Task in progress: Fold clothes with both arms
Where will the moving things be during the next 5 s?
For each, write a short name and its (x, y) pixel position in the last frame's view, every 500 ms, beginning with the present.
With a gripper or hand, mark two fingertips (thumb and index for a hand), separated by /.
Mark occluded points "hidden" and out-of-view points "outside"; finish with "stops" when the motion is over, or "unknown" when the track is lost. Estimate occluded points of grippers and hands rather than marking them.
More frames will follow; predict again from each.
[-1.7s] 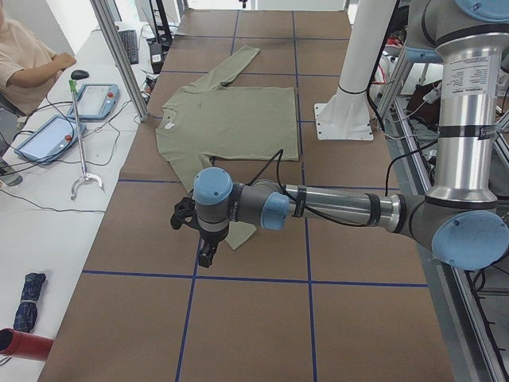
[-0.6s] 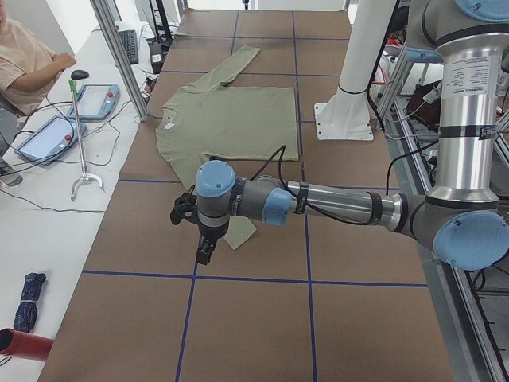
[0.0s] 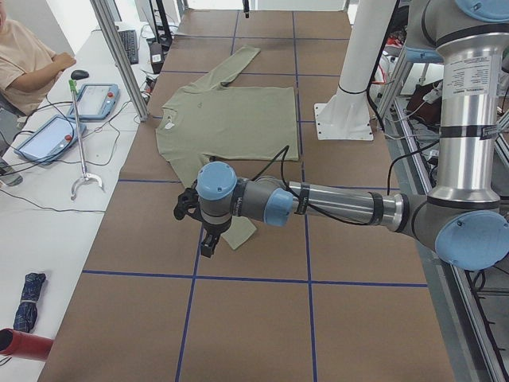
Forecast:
human hand on the left: (68, 55)/(76, 61) (68, 55)/(76, 61) (68, 55)/(76, 61) (68, 55)/(76, 61) (68, 55)/(76, 61) (68, 54)/(76, 61) (65, 59)/(71, 65) (54, 71)/(59, 77) (47, 79)/(49, 85) (45, 78)/(45, 88) (43, 78)/(41, 90)
human hand on the right: outside outside outside outside outside outside outside outside (51, 73)/(47, 82) (39, 76)/(36, 85) (29, 78)/(26, 87)
robot's left gripper: (211, 251)/(223, 225) (214, 242)/(226, 216) stops
robot's right gripper: (248, 19)/(247, 14) (248, 31)/(248, 26) (246, 37)/(248, 32) (245, 41)/(248, 36) (243, 44)/(246, 39) (243, 45)/(246, 40) (243, 46)/(246, 41) (243, 46)/(246, 41) (242, 46)/(246, 41) (243, 47)/(247, 41) (245, 49)/(249, 44)

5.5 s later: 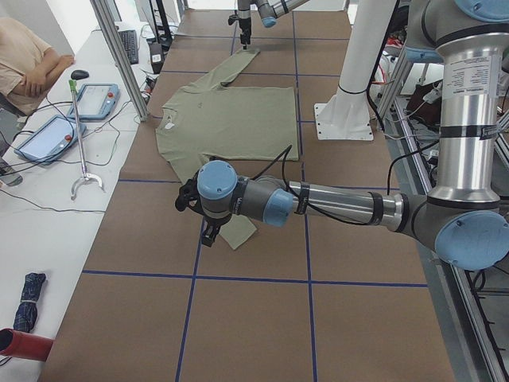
robot's right gripper: (246, 50)/(250, 45) (247, 50)/(250, 45) (248, 48)/(249, 47) (245, 44)/(246, 43) (239, 41)/(240, 41) (220, 52)/(220, 52) (202, 83)/(202, 83) (210, 116)/(210, 116) (211, 127)/(211, 127) (204, 130)/(204, 129) (197, 128)/(205, 125)

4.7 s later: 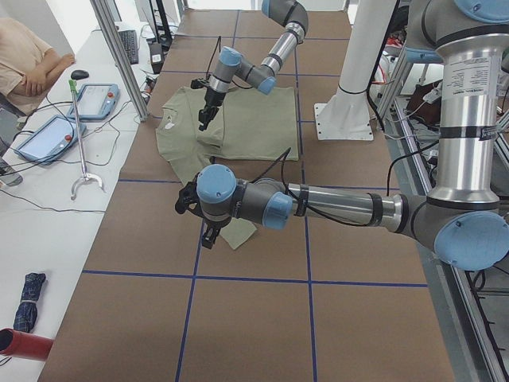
robot's left gripper: (212, 241)/(225, 216) (216, 237)/(226, 212) (224, 244)/(229, 219) (226, 252)/(229, 228) (227, 253)/(230, 229) (229, 255)/(231, 234) (226, 252)/(229, 231) (231, 251)/(234, 230) (233, 251)/(236, 231) stops
robot's right gripper: (201, 130)/(204, 129) (195, 123)/(205, 121) (199, 97)/(210, 96) (206, 76)/(216, 76) (207, 68)/(217, 68) (209, 65)/(218, 65) (208, 64)/(218, 64) stops

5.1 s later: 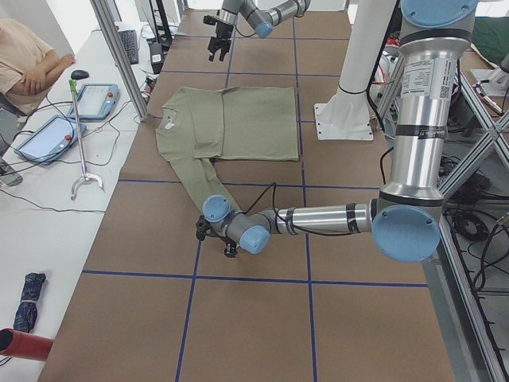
olive green long-sleeved shirt: (223, 135) (223, 135) (223, 135) (223, 134) (224, 131) (225, 127) (226, 124) stops
robot's left gripper: (235, 252)/(237, 235) (235, 251)/(238, 237) (236, 244)/(236, 240) (234, 215)/(234, 215) (221, 153)/(221, 152) (213, 99)/(213, 98) (211, 76)/(211, 75) (220, 78)/(220, 78) (222, 78)/(222, 76) (225, 83)/(224, 70) (238, 94)/(237, 81)
robot's right gripper: (212, 62)/(221, 62) (212, 62)/(221, 62) (212, 62)/(221, 62) (211, 59)/(221, 59) (211, 45)/(219, 45) (211, 34)/(218, 33) (211, 30)/(218, 29) (211, 29)/(217, 27) (210, 28)/(217, 27) (211, 30)/(218, 28) (227, 46)/(235, 43)

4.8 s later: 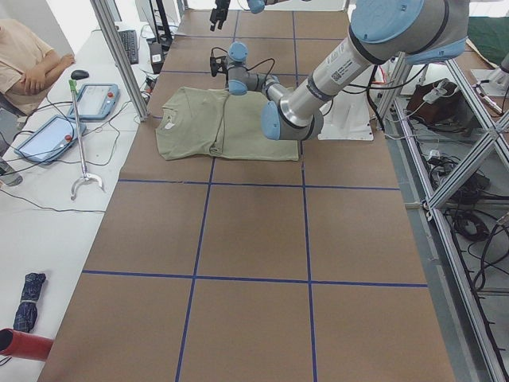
human hand on the left: (44, 79)/(38, 92) (44, 79)/(38, 92) (44, 79)/(38, 92) (44, 79)/(38, 92) (44, 79)/(38, 92) (25, 52)/(19, 59) (15, 36)/(10, 40) (15, 31)/(9, 35) (14, 25)/(9, 29) stops
human hand on the right: (24, 75)/(21, 83) (24, 75)/(21, 83) (24, 75)/(21, 83) (24, 75)/(21, 83) (24, 75)/(21, 83) (53, 62)/(57, 66) (67, 56)/(74, 58) stops
robot's left gripper: (233, 88)/(231, 75) (246, 106)/(246, 93) (256, 120)/(256, 106) (259, 126)/(258, 112) (260, 127)/(260, 113) (260, 126)/(259, 112) (260, 126)/(260, 112) (260, 126)/(260, 112) (260, 126)/(260, 112) (261, 125)/(260, 111) (272, 142)/(269, 129)
robot's right gripper: (219, 36)/(226, 34) (242, 61)/(250, 56) (266, 78)/(275, 73) (275, 84)/(285, 80) (278, 86)/(287, 81) (281, 89)/(290, 84) (284, 91)/(293, 85) (286, 90)/(294, 85) (288, 90)/(293, 87) (293, 89)/(293, 89) (294, 85)/(294, 85)

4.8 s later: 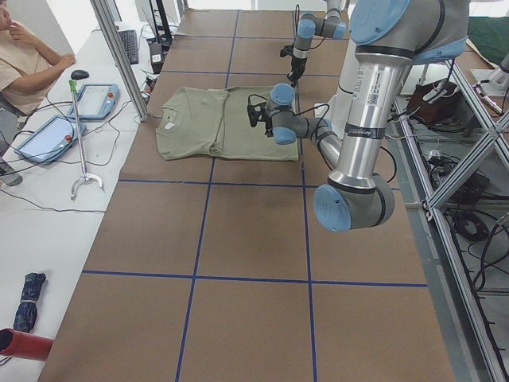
olive green long-sleeved shirt: (227, 123) (228, 123) (229, 123) (229, 122) (232, 121) (234, 120) (236, 120) (237, 119) (227, 120) (220, 121) (214, 121)
human hand on the left: (14, 23)/(9, 27) (14, 23)/(9, 23) (14, 22)/(9, 20) (14, 22)/(10, 16) (17, 22)/(14, 15) stops
robot's left gripper: (265, 132)/(262, 118) (283, 153)/(278, 140) (298, 161)/(292, 149) (300, 161)/(295, 150) (297, 156)/(297, 156) (307, 145)/(307, 145) (319, 135)/(319, 134) (309, 122)/(309, 122) (268, 116)/(268, 115) (224, 127)/(224, 127) (196, 142)/(196, 142)
robot's right gripper: (294, 87)/(294, 87) (295, 84)/(295, 84) (296, 84)/(296, 83) (296, 84)/(296, 84) (296, 84)/(296, 84) (298, 82)/(298, 82) (305, 76)/(305, 76) (293, 68)/(293, 68) (266, 63)/(266, 63) (231, 64)/(231, 64) (206, 71)/(206, 71)

